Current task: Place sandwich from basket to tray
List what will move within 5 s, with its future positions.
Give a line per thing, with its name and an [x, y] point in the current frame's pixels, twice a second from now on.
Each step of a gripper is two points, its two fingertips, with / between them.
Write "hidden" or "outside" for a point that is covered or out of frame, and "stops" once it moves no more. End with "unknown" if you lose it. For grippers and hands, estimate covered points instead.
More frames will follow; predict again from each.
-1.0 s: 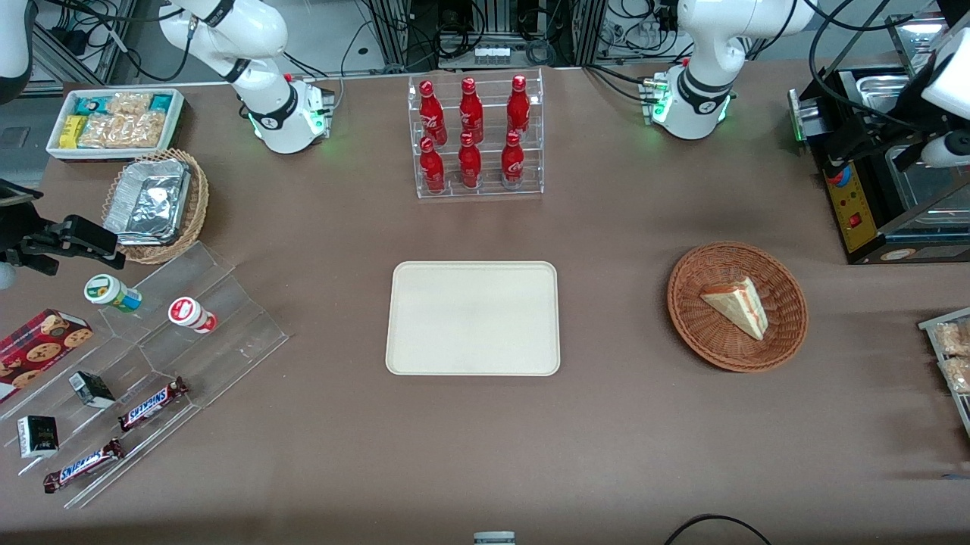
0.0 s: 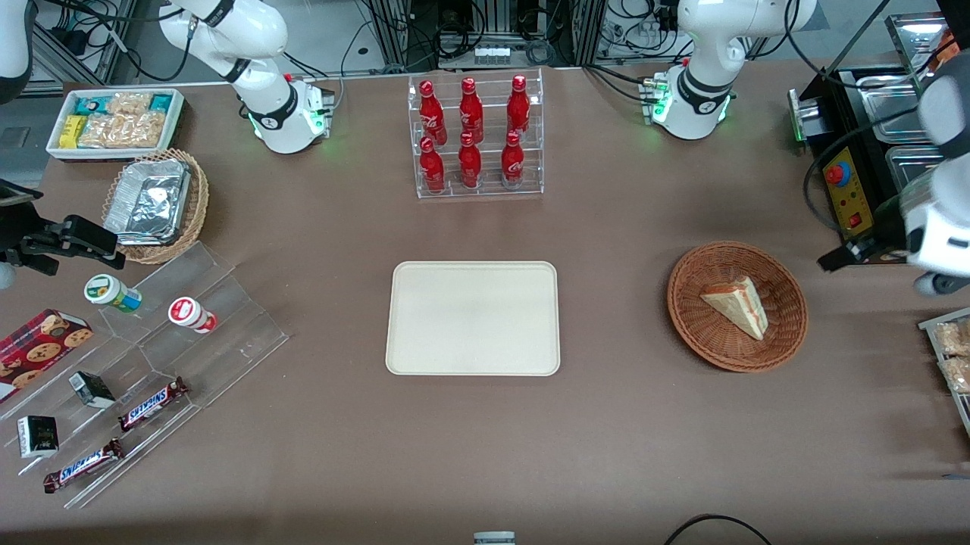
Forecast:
triangular sandwich: [738, 306] [738, 306] [738, 306] [738, 306] [738, 306] [737, 298] [691, 289] [606, 293] [553, 311] [533, 316] [517, 319]
gripper: [825, 263]/[870, 238] [785, 297]/[809, 262] [764, 312]/[780, 276] [745, 319]/[760, 285] [730, 316]/[745, 285] [739, 301]/[745, 289] [689, 276]/[694, 271] [590, 270]/[596, 267] [544, 287]/[551, 285] [519, 295]/[526, 293] [516, 299]/[522, 298]

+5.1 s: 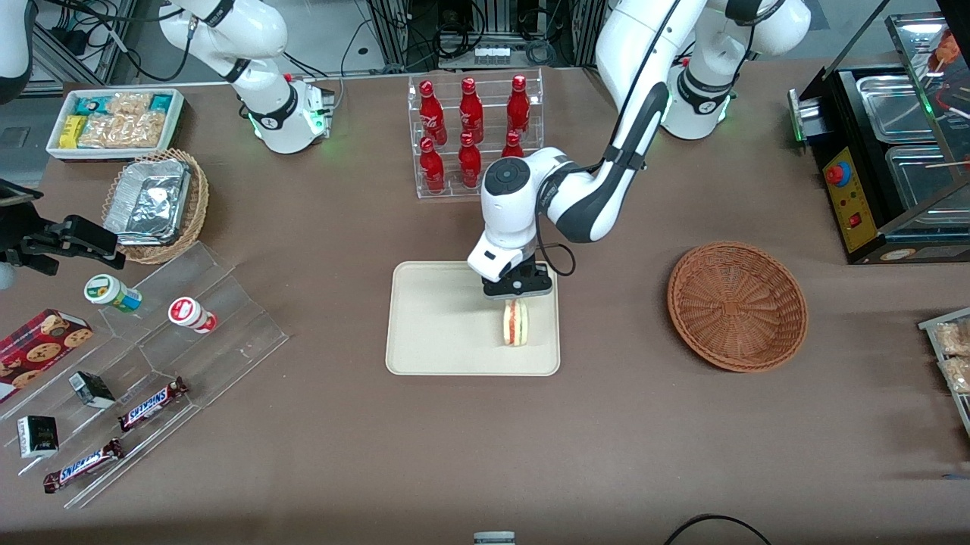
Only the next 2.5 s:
gripper: [513, 298]/[519, 297] [502, 299]/[525, 296] [505, 297]/[550, 287] [567, 266]/[619, 253] [705, 243]/[765, 231] [829, 229]/[893, 220]

